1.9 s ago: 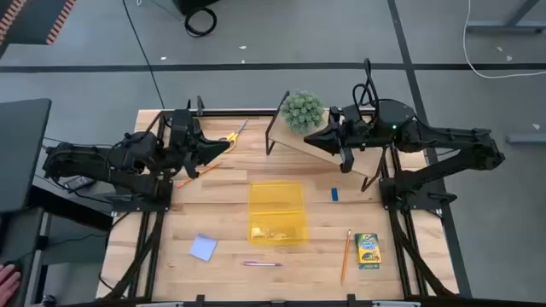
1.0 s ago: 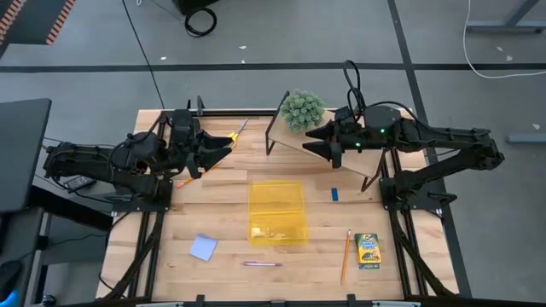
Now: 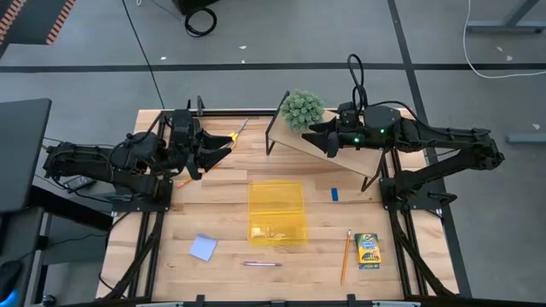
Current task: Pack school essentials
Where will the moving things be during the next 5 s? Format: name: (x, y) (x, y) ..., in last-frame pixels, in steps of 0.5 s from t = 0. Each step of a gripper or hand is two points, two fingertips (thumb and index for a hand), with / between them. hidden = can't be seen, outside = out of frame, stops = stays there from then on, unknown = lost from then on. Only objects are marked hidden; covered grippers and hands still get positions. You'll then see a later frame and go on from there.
robot's left gripper: (232, 138)/(231, 149) (233, 140)/(232, 150) (236, 144)/(237, 152) (244, 160)/(249, 166) (245, 164)/(250, 169) (243, 147)/(243, 154) (243, 150)/(245, 157) (244, 156)/(245, 164) (244, 169)/(244, 176) stops
robot's right gripper: (301, 135)/(308, 127) (302, 133)/(310, 127) (304, 131)/(313, 125) (305, 134)/(316, 128) (311, 156)/(323, 147) (320, 188)/(332, 176) (335, 225)/(352, 219) (335, 246)/(353, 244) (333, 244)/(346, 243) (338, 236)/(350, 237) (341, 232)/(353, 233)

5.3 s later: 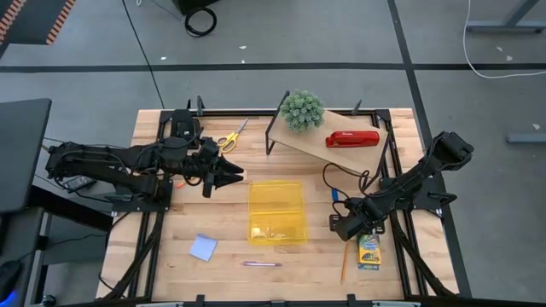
orange pencil: (346, 257) (346, 257) (350, 258) (345, 257) (332, 256) (313, 231) (300, 202) (292, 201) (285, 214) (282, 223) (279, 222)
robot's right gripper: (344, 231)/(356, 232) (344, 231)/(354, 232) (351, 232)/(353, 232) (348, 232)/(350, 232) (330, 230)/(331, 230) (308, 207)/(309, 207) (288, 169)/(289, 168) (271, 190)/(272, 188) (268, 202)/(269, 201) (266, 213)/(267, 211) (265, 218)/(268, 210)

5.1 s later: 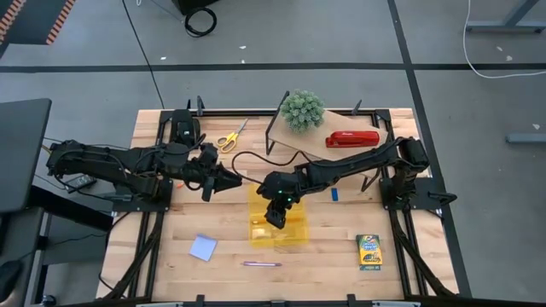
purple pen: (262, 263) (262, 263) (262, 263) (262, 263) (262, 263) (262, 263) (262, 263) (262, 263) (262, 263) (265, 265) (276, 275)
robot's left gripper: (242, 179)/(242, 183) (238, 195)/(237, 200) (225, 213)/(223, 222) (237, 229)/(232, 248) (239, 253)/(237, 270) (249, 254)/(247, 272) (248, 258)/(247, 270) (248, 260)/(248, 268) (248, 260)/(247, 265) (248, 263)/(248, 266) (260, 271)/(260, 272)
robot's right gripper: (265, 216)/(268, 209) (270, 216)/(273, 209) (274, 218)/(284, 205) (304, 215)/(314, 199) (316, 229)/(326, 212) (321, 237)/(331, 220) stops

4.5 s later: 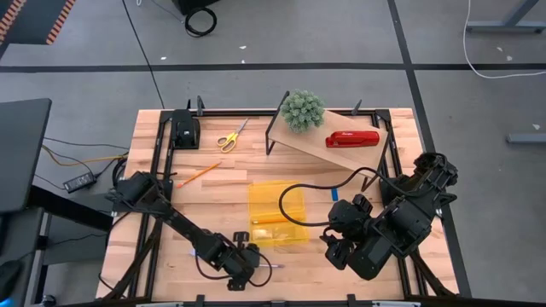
purple pen: (265, 265) (276, 275) (280, 274) (283, 274) (285, 274) (287, 275) (288, 275) (289, 277) (291, 279) stops
robot's left gripper: (248, 263)/(248, 266) (260, 271)/(260, 272) (270, 267)/(270, 267) (273, 269)/(271, 279) (270, 270)/(269, 279) (271, 270)/(271, 276) (271, 273)/(271, 276) (278, 274)/(278, 276) (283, 270)/(283, 271) (278, 275)/(277, 278) (278, 277)/(276, 286)

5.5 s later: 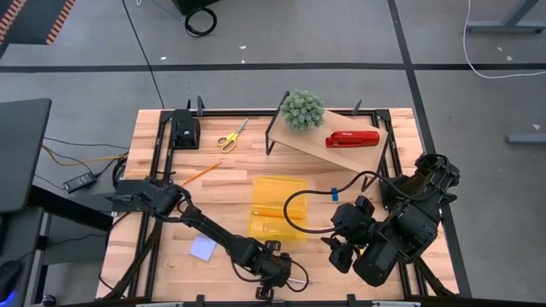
robot's left gripper: (280, 271)/(278, 279) (277, 276)/(276, 280) (277, 275)/(277, 277) (279, 270)/(279, 271) (269, 267)/(269, 267) (258, 263)/(258, 265) (245, 266)/(245, 266) (226, 238)/(226, 238) stops
robot's right gripper: (322, 239)/(332, 221) (322, 239)/(332, 221) (323, 240)/(332, 222) (323, 240)/(332, 222) (322, 242)/(332, 224) (307, 273)/(310, 258) (308, 278)/(308, 262) (302, 279)/(303, 264) (291, 289)/(292, 274) (295, 286)/(296, 271) (300, 280)/(302, 268)

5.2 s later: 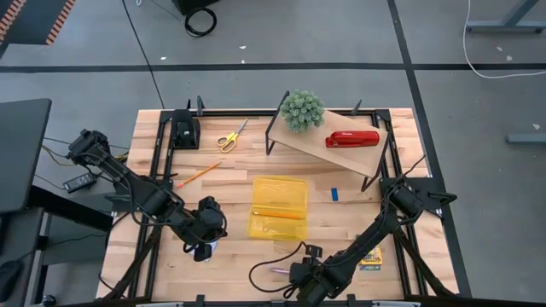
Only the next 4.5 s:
purple pen: (289, 272) (283, 272) (277, 273) (270, 273) hidden hidden hidden hidden hidden hidden
hand on the right: outside outside outside outside outside outside outside (187, 20)/(192, 24) (120, 53)/(125, 58) (27, 74)/(35, 78)
robot's left gripper: (227, 235)/(227, 236) (227, 235)/(227, 236) (226, 236)/(226, 236) (226, 236)/(226, 236) (226, 236)/(226, 236) (225, 235)/(225, 236) (225, 235)/(225, 236) (225, 235)/(225, 236) (223, 234)/(223, 235) (206, 230)/(207, 238)
robot's right gripper: (299, 281)/(301, 270) (303, 276)/(304, 271) (302, 272)/(302, 270) (284, 273)/(284, 271) (273, 222)/(273, 220) (282, 208)/(282, 207) (287, 215)/(287, 213) (287, 223)/(287, 220) stops

